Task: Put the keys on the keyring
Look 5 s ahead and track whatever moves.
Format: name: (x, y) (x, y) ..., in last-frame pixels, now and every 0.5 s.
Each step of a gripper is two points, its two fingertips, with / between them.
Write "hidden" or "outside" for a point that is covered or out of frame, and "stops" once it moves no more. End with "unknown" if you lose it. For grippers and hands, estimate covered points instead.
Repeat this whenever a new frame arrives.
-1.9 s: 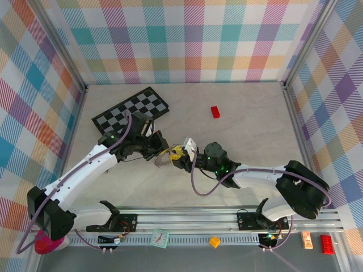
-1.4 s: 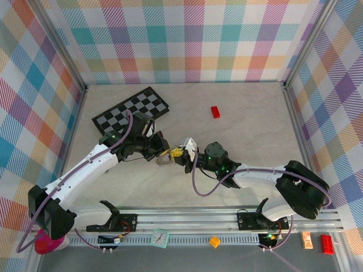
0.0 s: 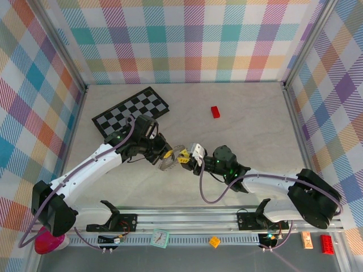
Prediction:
metal disc with keyrings: (172, 158) (172, 159) (171, 160) (171, 161) (172, 162) (171, 164) (174, 165) stops
robot's left gripper: (171, 152)/(171, 152) (173, 154)/(173, 154) (173, 154)/(173, 154) (171, 154)/(171, 154) (154, 141)/(165, 133) (155, 149)/(161, 157) (167, 154)/(169, 160) (168, 149)/(170, 156) (139, 131)/(149, 132) (125, 139)/(136, 137) (123, 140)/(134, 138)
robot's right gripper: (178, 158)/(180, 154) (175, 156)/(177, 151) (173, 159)/(175, 155) (173, 155)/(173, 155) (175, 156)/(175, 156) (177, 159)/(177, 159) (177, 160)/(177, 160) (179, 155)/(179, 155) (175, 159)/(178, 155) (166, 161)/(170, 158) (166, 160)/(169, 158)

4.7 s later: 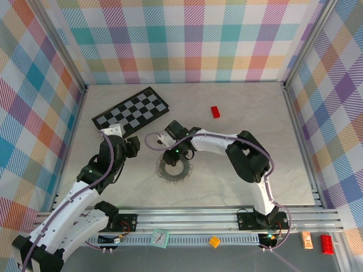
metal disc with keyrings: (174, 167) (174, 167) (174, 167) (176, 171) (179, 173) (181, 174) (183, 175) (184, 177) (184, 177) (183, 175) (182, 174)
black-headed key: (172, 163) (172, 163) (171, 163) (169, 162) (173, 162) (174, 164) (177, 164) stops
robot's left gripper: (123, 140)/(134, 138) (123, 140)/(134, 138) (123, 140)/(134, 138) (137, 139)/(146, 142) (152, 141)/(157, 146) (152, 140)/(157, 146) (161, 149)/(164, 156) (170, 157)/(171, 163) (173, 159)/(173, 164) (174, 161)/(174, 165) (176, 162)/(176, 162)
robot's right gripper: (166, 161)/(169, 158) (167, 160)/(169, 158) (168, 158)/(168, 158) (168, 157)/(168, 157) (172, 157)/(172, 157) (174, 158)/(174, 158) (177, 160)/(177, 160) stops

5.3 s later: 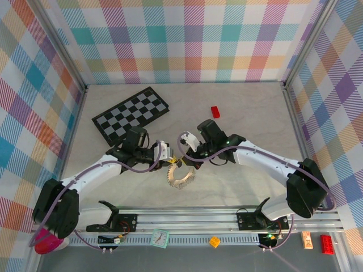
robot's right gripper: (182, 160)/(182, 160) (185, 163)/(185, 163) (187, 164)/(190, 160) (184, 160)/(186, 157) (182, 160)/(183, 158) (183, 158)/(183, 158) (181, 161)/(181, 161) (186, 162)/(188, 157) (182, 164)/(184, 158) (180, 160)/(180, 160) (180, 160)/(180, 160)

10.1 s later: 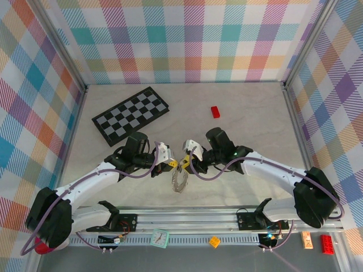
metal disc with keyrings: (180, 176) (180, 176) (180, 176) (179, 176) (179, 172) (180, 171) (179, 167) stops
black-headed key: (180, 169) (180, 169) (180, 168) (180, 169) (182, 168) (183, 166) (181, 163) (180, 161) (180, 160) (181, 161) hidden
robot's left gripper: (177, 165)/(177, 165) (177, 165)/(177, 165) (177, 165)/(177, 165) (178, 164)/(178, 164) (179, 163)/(179, 163) (179, 161)/(179, 161) (177, 155)/(177, 155) stops
robot's right gripper: (183, 168)/(184, 163) (182, 167)/(182, 165) (181, 166)/(181, 166) (180, 169)/(181, 166) (184, 168)/(185, 163) (181, 172)/(184, 165) (179, 169)/(183, 161) (178, 164)/(182, 158) (179, 161)/(180, 159) (180, 161)/(180, 160) (183, 162)/(183, 162)

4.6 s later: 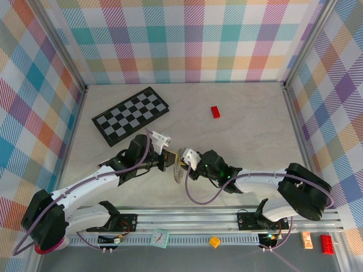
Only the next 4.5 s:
metal disc with keyrings: (180, 166) (179, 167) (178, 169) (183, 170) (179, 164) (164, 158) (167, 162) (174, 164) stops
black-headed key: (181, 161) hidden hidden hidden hidden hidden hidden hidden (200, 168) (200, 168)
robot's left gripper: (177, 156)/(177, 156) (178, 158)/(178, 158) (179, 161)/(179, 161) (177, 159)/(179, 164) (142, 137)/(158, 143) (102, 139)/(123, 133) (103, 143)/(124, 136) (102, 141)/(124, 134) (99, 139)/(120, 132) (104, 144)/(124, 139)
robot's right gripper: (181, 161)/(181, 161) (184, 161)/(184, 161) (186, 160)/(186, 160) (186, 160)/(187, 160) (185, 155)/(185, 154) (156, 143)/(156, 143) (186, 167)/(186, 167) (202, 172)/(202, 167) (216, 147)/(226, 139) (238, 141)/(250, 139)

